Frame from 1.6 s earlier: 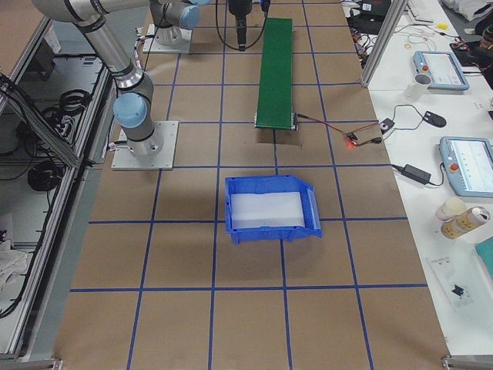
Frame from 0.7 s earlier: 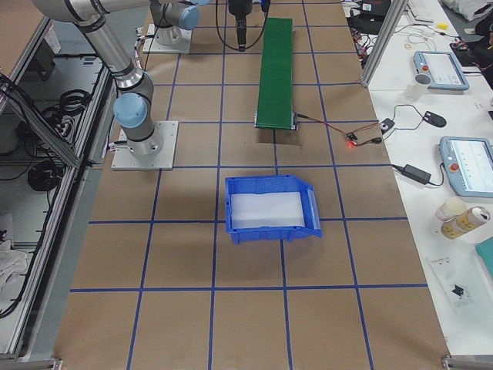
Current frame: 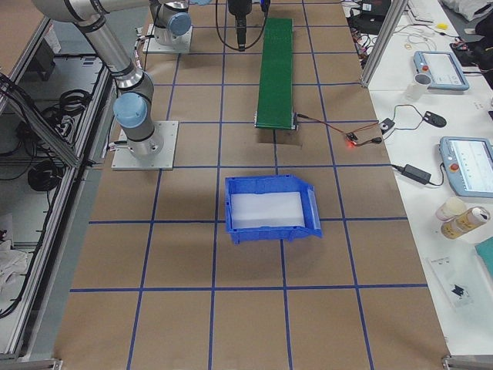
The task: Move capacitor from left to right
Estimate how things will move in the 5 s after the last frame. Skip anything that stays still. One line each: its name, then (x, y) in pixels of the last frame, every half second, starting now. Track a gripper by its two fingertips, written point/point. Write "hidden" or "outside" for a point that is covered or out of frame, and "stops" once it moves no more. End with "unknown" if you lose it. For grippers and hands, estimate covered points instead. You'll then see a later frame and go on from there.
small dark capacitor: hidden hidden hidden (278, 16) (279, 18) (280, 20) (280, 25) (280, 29) (280, 34) (280, 39) hidden
robot's left gripper: outside outside/(275, 2) (278, 12)/(277, 15) (279, 16)/(279, 19) (281, 19)/(281, 22) (282, 20)/(282, 23) (283, 19)/(284, 24) (276, 12)/(277, 20) outside/(260, 3) outside outside
robot's right gripper: (242, 36)/(242, 51) (241, 36)/(242, 51) (241, 37)/(242, 52) (241, 38)/(242, 52) (241, 38)/(242, 53) (241, 38)/(242, 53) (241, 38)/(242, 52) (242, 38)/(242, 52) (242, 37)/(243, 52) (254, 49)/(255, 64) (271, 69)/(272, 84)

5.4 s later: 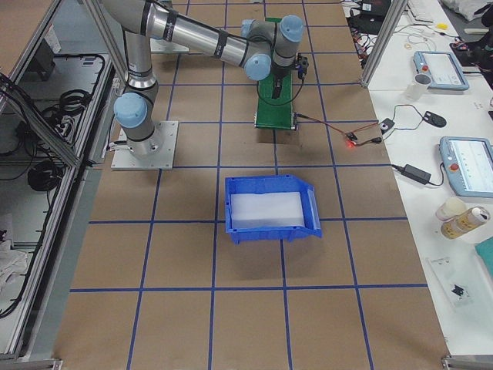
small dark capacitor: hidden hidden hidden hidden hidden hidden hidden (283, 106) (282, 105) (280, 105) (287, 117)
robot's right gripper: (276, 81)/(274, 98) (276, 85)/(276, 103) (277, 89)/(278, 107) (277, 91)/(279, 109) (278, 91)/(280, 109) (279, 93)/(280, 111) (281, 94)/(281, 112) (284, 92)/(283, 110) (281, 87)/(280, 104) (277, 99)/(277, 109) (281, 106)/(282, 111)

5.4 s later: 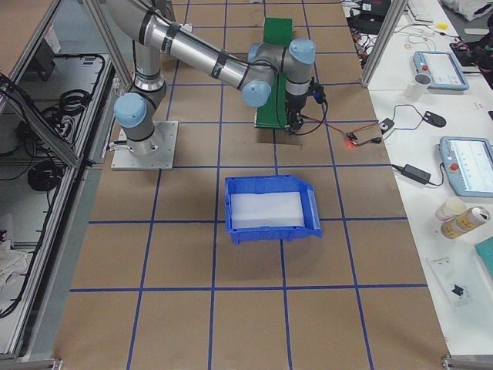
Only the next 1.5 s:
small dark capacitor: (293, 128) (288, 173) (282, 199) (277, 207)
robot's right gripper: (290, 126)/(292, 132) (283, 175)/(288, 181) (275, 195)/(282, 205) (269, 158)/(284, 176)

